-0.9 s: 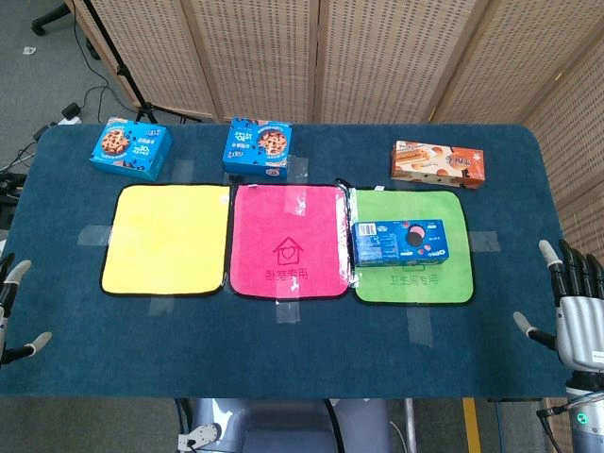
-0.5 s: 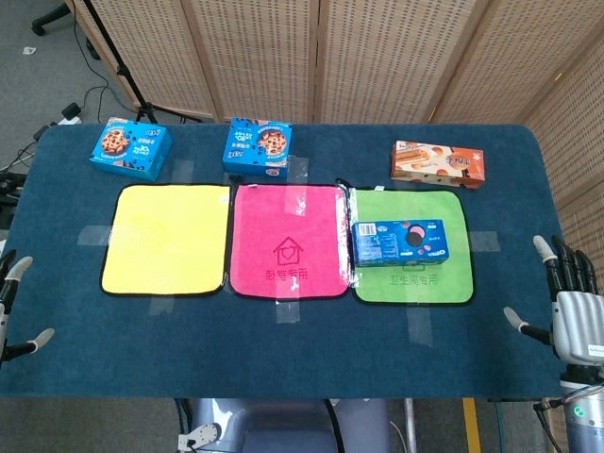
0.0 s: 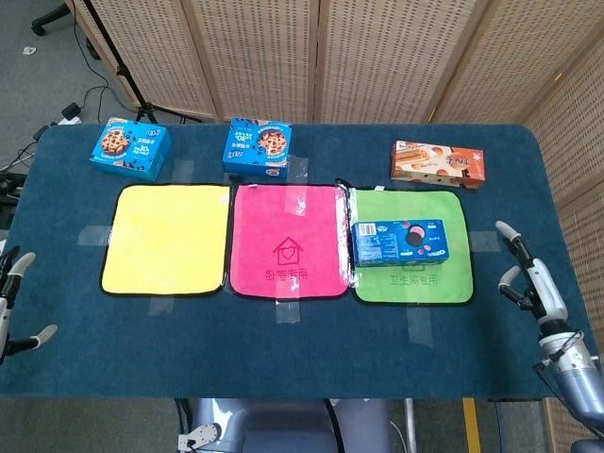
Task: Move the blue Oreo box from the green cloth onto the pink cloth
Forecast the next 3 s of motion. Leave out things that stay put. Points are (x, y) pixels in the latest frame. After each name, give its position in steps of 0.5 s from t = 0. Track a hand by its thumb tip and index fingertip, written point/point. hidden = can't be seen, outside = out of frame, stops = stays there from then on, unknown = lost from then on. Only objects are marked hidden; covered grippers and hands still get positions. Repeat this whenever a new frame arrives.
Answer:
blue Oreo box: (400, 243) (400, 243) (400, 243) (373, 242) (330, 241) (288, 239) (281, 238)
left robot hand: (55, 327)/(34, 255) (56, 325)/(34, 252) (54, 323)/(32, 251) (53, 322)/(30, 250) (51, 322)/(28, 249) (49, 321)/(25, 247) (46, 319)/(20, 246)
right robot hand: (501, 284)/(497, 224) (487, 264)/(478, 214) (457, 260)/(447, 221) (421, 261)/(410, 226) (378, 261)/(366, 226) (332, 266)/(321, 229) (318, 257)/(310, 219)

